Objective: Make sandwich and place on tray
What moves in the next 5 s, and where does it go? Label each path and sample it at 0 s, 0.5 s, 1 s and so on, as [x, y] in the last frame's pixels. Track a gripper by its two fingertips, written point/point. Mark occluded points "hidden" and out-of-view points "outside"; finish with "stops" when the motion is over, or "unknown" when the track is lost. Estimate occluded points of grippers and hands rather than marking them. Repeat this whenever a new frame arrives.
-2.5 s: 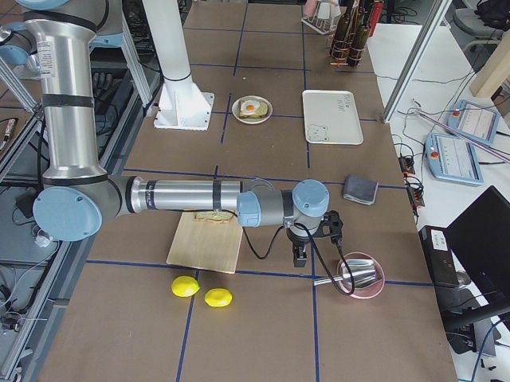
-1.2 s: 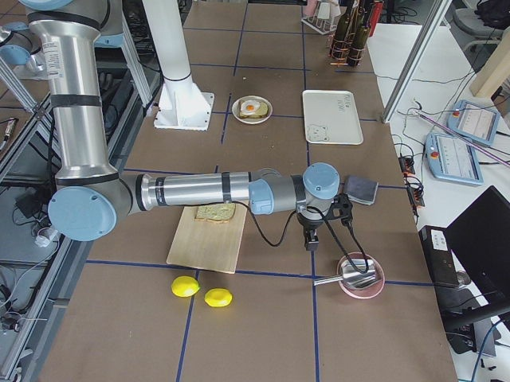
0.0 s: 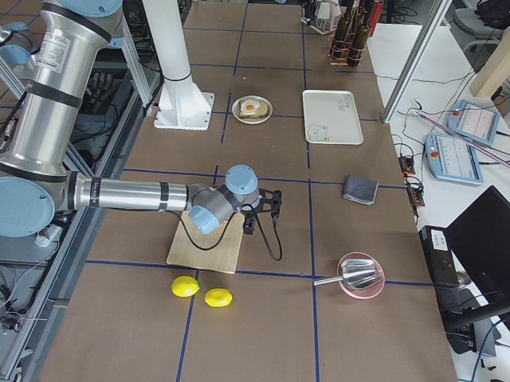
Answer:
plain bread slice: hidden hidden [215, 212] [215, 212] [215, 212] [215, 213] [215, 213] [221, 200] [232, 179] [252, 149] [261, 118]
robot's right gripper: [256, 205]/[253, 229] [230, 197]/[226, 219] [218, 204]/[213, 224] [214, 207]/[209, 226] [211, 214]/[208, 228] [212, 215]/[209, 228] [212, 219]/[211, 222] [214, 211]/[213, 214] [227, 186]/[227, 188] [250, 150]/[250, 152] [263, 115]/[263, 116]

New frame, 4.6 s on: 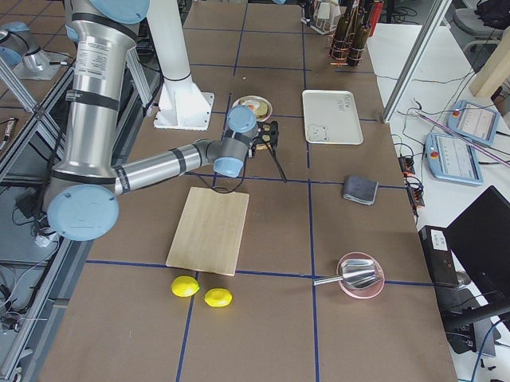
plain bread slice: [257, 141] [262, 109] [257, 106] [253, 106] stops
robot's left gripper: [310, 24]/[307, 28] [310, 25]/[307, 29] [310, 25]/[307, 29] [310, 25]/[307, 29] [310, 24]/[307, 29] [308, 30]/[306, 34] [293, 49]/[292, 53] [275, 71]/[276, 76] [262, 84]/[263, 89] [253, 92]/[253, 97] [251, 98]/[251, 100]
robot's right gripper: [257, 139]/[257, 140] [260, 109]/[260, 111] [250, 105]/[250, 107] [248, 107]/[248, 109] [252, 101]/[251, 110] [261, 101]/[258, 117] [271, 117]/[270, 132] [287, 130]/[288, 146] [296, 145]/[299, 161] [300, 148]/[303, 165] [302, 148]/[305, 166]

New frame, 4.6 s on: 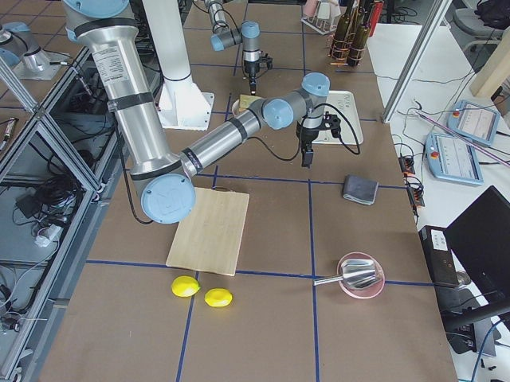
plain bread slice: [253, 103] [253, 103] [259, 99] [266, 94] [280, 92] [305, 95] [329, 99] [337, 102] [338, 107] stops
round white plate: [252, 110] [252, 110] [257, 105] [264, 101] [278, 99] [303, 103] [328, 106] [334, 109] stops
bread slice with fried egg: [253, 109] [253, 109] [258, 105] [264, 100] [278, 99] [302, 102] [326, 105] [333, 109] [333, 112] stops
robot's left gripper: [252, 95]/[252, 98] [251, 98]/[251, 101] [251, 99]/[251, 100] [254, 93]/[254, 93] [274, 86]/[274, 86] [299, 94]/[300, 94] [316, 99]/[317, 99] [317, 99]/[320, 100] [308, 86]/[315, 90] [315, 67]/[317, 73] [319, 39]/[317, 47]
robot's right gripper: [300, 148]/[303, 166] [302, 148]/[305, 166] [301, 151]/[303, 169] [294, 164]/[297, 183] [295, 186]/[301, 207] [299, 214]/[305, 238] [295, 224]/[301, 250] [296, 224]/[302, 250] [298, 222]/[304, 248] stops

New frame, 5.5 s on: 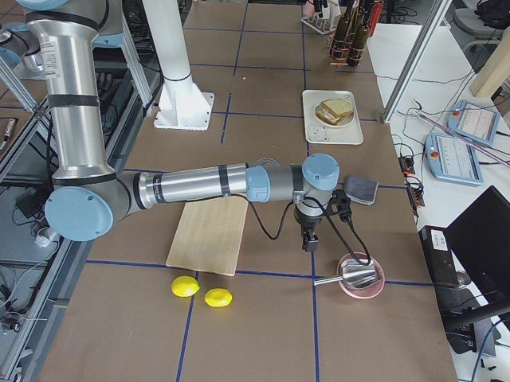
robot's left gripper: [324, 12]/[319, 21] [317, 5]/[311, 14] outside/[301, 5] outside outside outside outside outside/[285, 1] stops
robot's right gripper: [299, 221]/[305, 247] [298, 221]/[304, 247] [298, 222]/[304, 248] [296, 225]/[300, 252] [288, 234]/[290, 263] stops

